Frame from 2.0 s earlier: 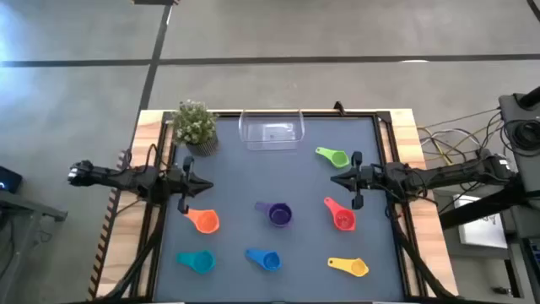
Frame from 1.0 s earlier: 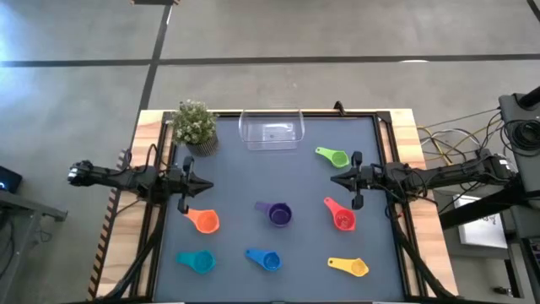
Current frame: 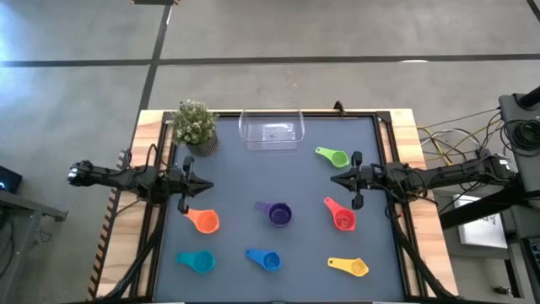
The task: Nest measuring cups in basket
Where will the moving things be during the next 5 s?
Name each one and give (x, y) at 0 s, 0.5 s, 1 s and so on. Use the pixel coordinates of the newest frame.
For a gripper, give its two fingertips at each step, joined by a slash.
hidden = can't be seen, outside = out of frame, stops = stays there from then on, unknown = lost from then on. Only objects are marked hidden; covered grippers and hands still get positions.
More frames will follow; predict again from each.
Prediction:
robot's left gripper: (213, 185)/(213, 185) (213, 185)/(213, 185) (213, 185)/(213, 185) (213, 185)/(213, 185) (213, 185)/(213, 185) (208, 177)/(208, 177) (214, 173)/(214, 173) (227, 178)/(227, 178) (226, 183)/(228, 193) (212, 199)/(215, 210) (203, 201)/(206, 212)

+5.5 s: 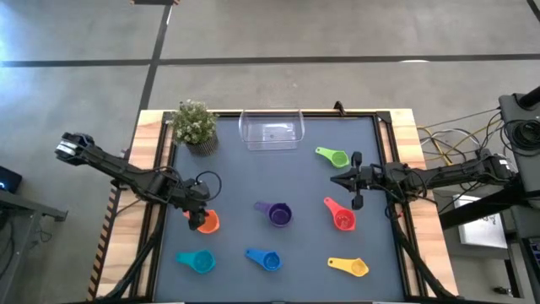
orange measuring cup: (202, 220) (204, 220) (233, 199) (263, 209) (271, 210) (278, 211) stops
robot's left gripper: (206, 207)/(208, 215) (207, 210)/(208, 211) (233, 189)/(233, 189) (268, 198)/(268, 198) (282, 202)/(282, 202) (282, 199)/(282, 203) (283, 196)/(283, 204) (295, 210)/(295, 210) (290, 209)/(290, 209) (293, 210)/(293, 210) (276, 203)/(276, 203)

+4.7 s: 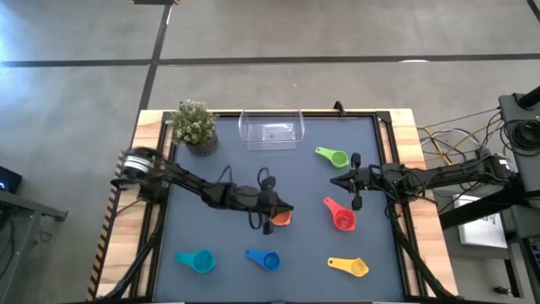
robot's left gripper: (294, 209)/(294, 209) (261, 198)/(261, 198) (253, 208)/(253, 208) (249, 219)/(249, 219) (252, 221)/(252, 221) (252, 226)/(252, 226) (248, 233)/(248, 233) (250, 230)/(250, 230) (258, 220)/(258, 220) (244, 210)/(244, 210) (239, 210)/(239, 210)
robot's right gripper: (330, 181)/(330, 181) (330, 181)/(330, 181) (330, 181)/(330, 181) (331, 179)/(331, 179) (331, 174)/(331, 174) (326, 183)/(326, 183) (327, 206)/(327, 206) (326, 193)/(326, 192) (328, 203)/(330, 194) (329, 208)/(332, 200) (333, 223)/(336, 216)

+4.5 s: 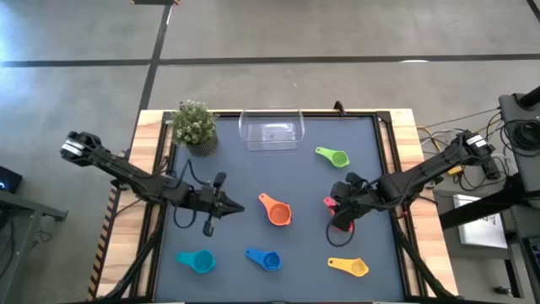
red measuring cup: (340, 215) (340, 214) (340, 213) (340, 212) (322, 207) (294, 202) (277, 203) (271, 205) (273, 209) stops
robot's left gripper: (244, 210)/(244, 210) (239, 210)/(239, 210) (240, 212)/(240, 212) (240, 213)/(240, 213) (239, 214)/(239, 214) (237, 204)/(237, 204) (231, 204)/(231, 204) (224, 196)/(224, 196) stops
robot's right gripper: (329, 208)/(332, 200) (333, 223)/(336, 216) (335, 228)/(338, 221) (336, 226)/(337, 222) (328, 221)/(328, 221) (292, 214)/(292, 214) (275, 214)/(275, 214) (273, 215)/(273, 215) (276, 218)/(276, 218) (276, 219)/(278, 216) (276, 219)/(278, 211)

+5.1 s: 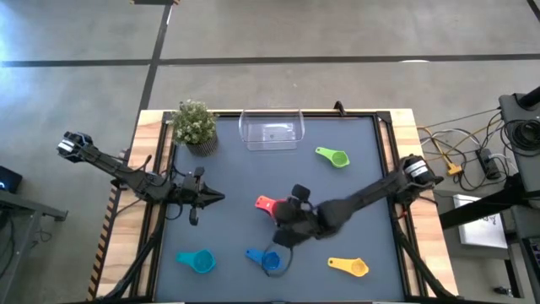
teal measuring cup: (197, 261) (197, 261) (197, 261) (197, 261) (197, 261) (197, 261) (197, 261) (197, 261) (197, 261) (196, 262) (210, 254)
robot's left gripper: (225, 197)/(225, 197) (225, 197)/(225, 197) (225, 197)/(225, 197) (226, 197)/(226, 197) (226, 198)/(226, 198) (209, 213)/(209, 213) (201, 252)/(201, 253) (201, 253)/(201, 255) (200, 247)/(199, 257) (200, 251)/(200, 255) (215, 244)/(215, 244)
robot's right gripper: (275, 213)/(278, 205) (281, 217)/(282, 214) (288, 218)/(288, 218) (286, 218)/(286, 218) (287, 214)/(287, 214) stops

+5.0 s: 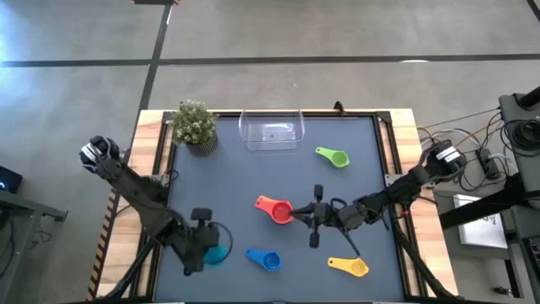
teal measuring cup: (210, 254) (237, 233) (262, 215) (274, 211) stops
robot's left gripper: (215, 244)/(215, 244) (247, 219)/(247, 219) (269, 210)/(269, 210) (282, 202)/(282, 202) (279, 203)/(279, 205) (277, 197)/(276, 204) (257, 176)/(256, 183) (237, 187)/(236, 193) (237, 191)/(235, 197) stops
robot's right gripper: (289, 212)/(289, 212) (299, 202)/(299, 202) (305, 188)/(305, 188) (306, 188)/(306, 188) (306, 188)/(306, 188) (306, 188)/(306, 188) (300, 202)/(300, 202) (284, 206)/(284, 206) (284, 201)/(284, 201) (317, 165)/(319, 164) (324, 163)/(327, 160)

